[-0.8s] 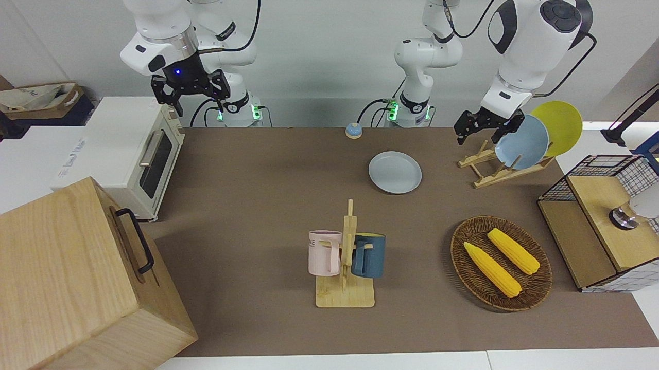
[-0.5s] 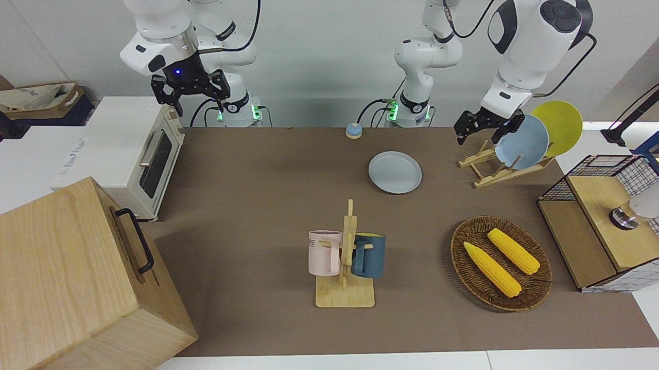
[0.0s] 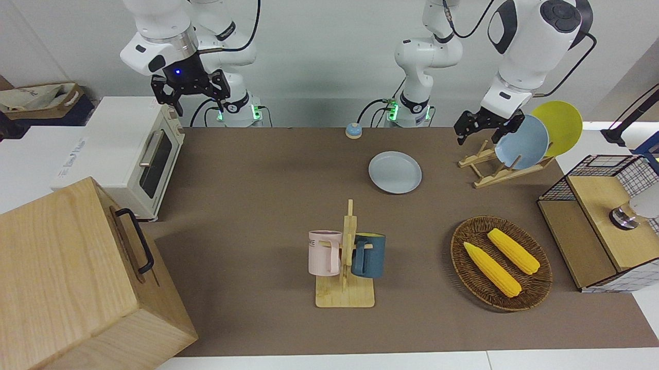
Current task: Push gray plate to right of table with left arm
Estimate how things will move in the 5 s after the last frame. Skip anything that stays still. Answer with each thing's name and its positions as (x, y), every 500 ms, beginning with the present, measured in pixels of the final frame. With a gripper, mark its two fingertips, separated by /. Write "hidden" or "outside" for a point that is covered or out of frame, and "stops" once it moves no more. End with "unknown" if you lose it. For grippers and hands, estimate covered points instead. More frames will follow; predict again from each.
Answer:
right gripper: (459, 144)/(494, 143) (451, 142)/(484, 141) (441, 141)/(472, 139) (423, 147)/(452, 144) (418, 156)/(445, 153) (413, 164)/(438, 161) (413, 169)/(429, 167) (414, 174)/(421, 172) (414, 176)/(417, 175) stops

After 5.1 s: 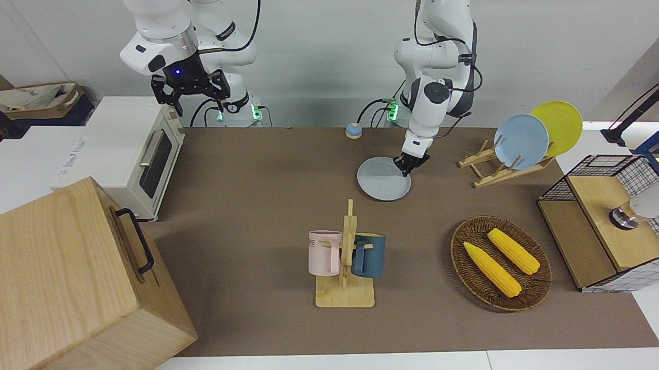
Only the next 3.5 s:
gray plate: (384, 179) (356, 181) (325, 185) (320, 185) (315, 186) stops
right gripper: (403, 176)/(406, 175) (375, 176)/(378, 176) (344, 178)/(347, 178) (339, 177)/(350, 174) (333, 175)/(353, 171) (343, 170)/(370, 164) (386, 151)/(417, 148) (407, 140)/(439, 139)

